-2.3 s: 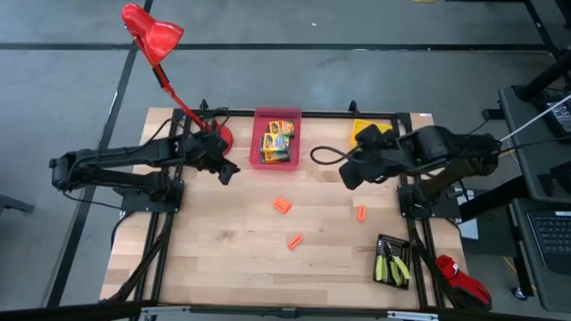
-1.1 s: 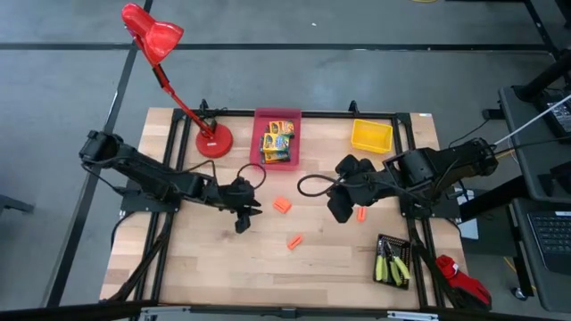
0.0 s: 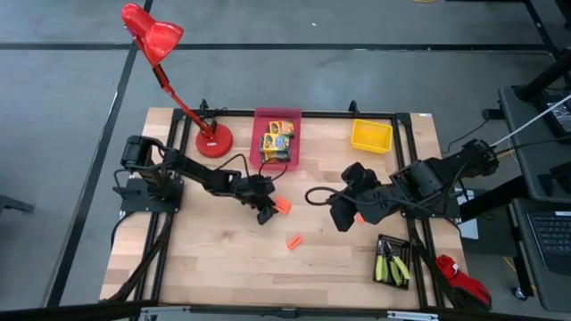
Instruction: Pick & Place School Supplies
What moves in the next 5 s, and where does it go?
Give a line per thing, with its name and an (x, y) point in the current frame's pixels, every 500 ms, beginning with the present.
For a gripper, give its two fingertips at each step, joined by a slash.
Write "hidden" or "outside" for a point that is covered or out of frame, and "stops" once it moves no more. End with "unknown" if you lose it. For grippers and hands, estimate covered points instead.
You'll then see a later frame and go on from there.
robot's right gripper: (327, 201)/(330, 198) (327, 200)/(330, 197) (327, 200)/(330, 197) (327, 202)/(330, 199) (305, 218)/(308, 216) (302, 214)/(305, 214) (294, 216)/(297, 216) (292, 210)/(298, 211) stops

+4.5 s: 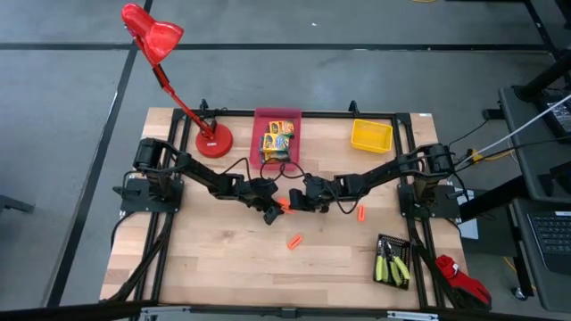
robot's right gripper: (289, 207)/(293, 207) (289, 210)/(294, 211) (289, 214)/(294, 215) (290, 221)/(295, 222) (290, 222)/(295, 223) (291, 223)/(295, 223) (291, 223)/(295, 224) (290, 222)/(294, 223) (289, 222)/(293, 223) (296, 225)/(301, 225) (301, 219)/(306, 219)

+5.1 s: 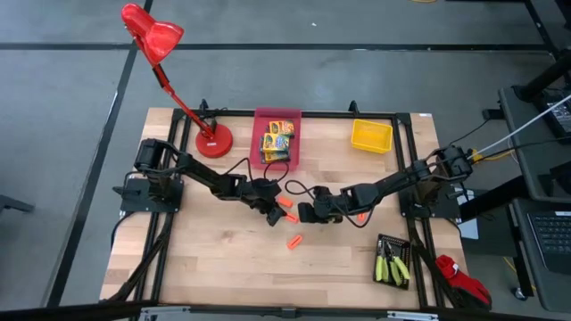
robot's left gripper: (286, 215)/(287, 216) (286, 214)/(286, 214) (285, 214)/(285, 214) (283, 214)/(283, 214) (283, 213)/(283, 214) (285, 213)/(285, 214) (284, 213)/(284, 213) (283, 213)/(283, 214) (281, 210)/(282, 210) (257, 185)/(257, 186) (255, 200)/(256, 200)
robot's right gripper: (301, 219)/(306, 219) (302, 219)/(307, 219) (302, 219)/(307, 219) (299, 220)/(304, 221) (298, 216)/(303, 217) (294, 215)/(300, 216) (284, 216)/(290, 217) (284, 217)/(287, 217) (284, 220)/(284, 220) (307, 209)/(308, 208) (343, 158)/(344, 159)

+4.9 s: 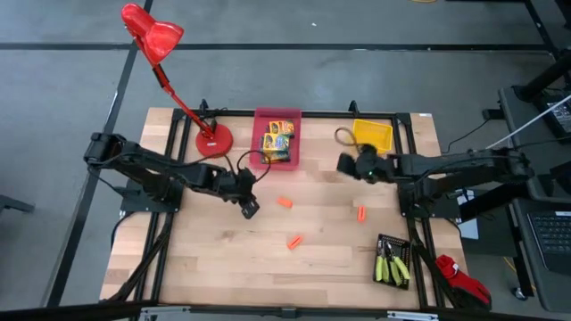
robot's right gripper: (338, 168)/(339, 168) (361, 133)/(361, 134) (366, 125)/(368, 128) (350, 135)/(356, 140) (361, 196)/(367, 196) (361, 211)/(368, 211) (355, 216)/(365, 216) (355, 214)/(360, 214) (351, 170)/(353, 170) (373, 130)/(375, 129) (369, 129)/(378, 127)

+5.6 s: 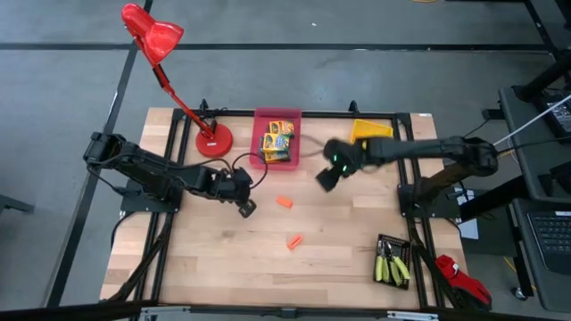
robot's left gripper: (249, 193)/(250, 194) (239, 197)/(240, 198) (230, 208)/(231, 209) stops
robot's right gripper: (325, 175)/(333, 170) (291, 206)/(295, 199) (283, 200)/(286, 192) (283, 204)/(286, 196) (281, 206)/(284, 199) (285, 203)/(285, 203) (286, 213)/(286, 211) (283, 209)/(288, 200) (284, 211)/(289, 202) (287, 209)/(289, 206) (286, 205)/(288, 203)

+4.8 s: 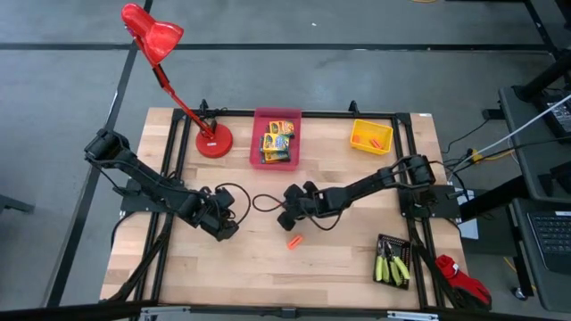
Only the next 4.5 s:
robot's right gripper: (287, 208)/(289, 206) (296, 200)/(298, 197) (319, 168)/(321, 165) (357, 134)/(360, 132) (369, 119)/(373, 118) (368, 124)/(373, 123) (364, 130)/(372, 128) (319, 201)/(323, 196) (299, 238)/(303, 235) (298, 238)/(302, 234)

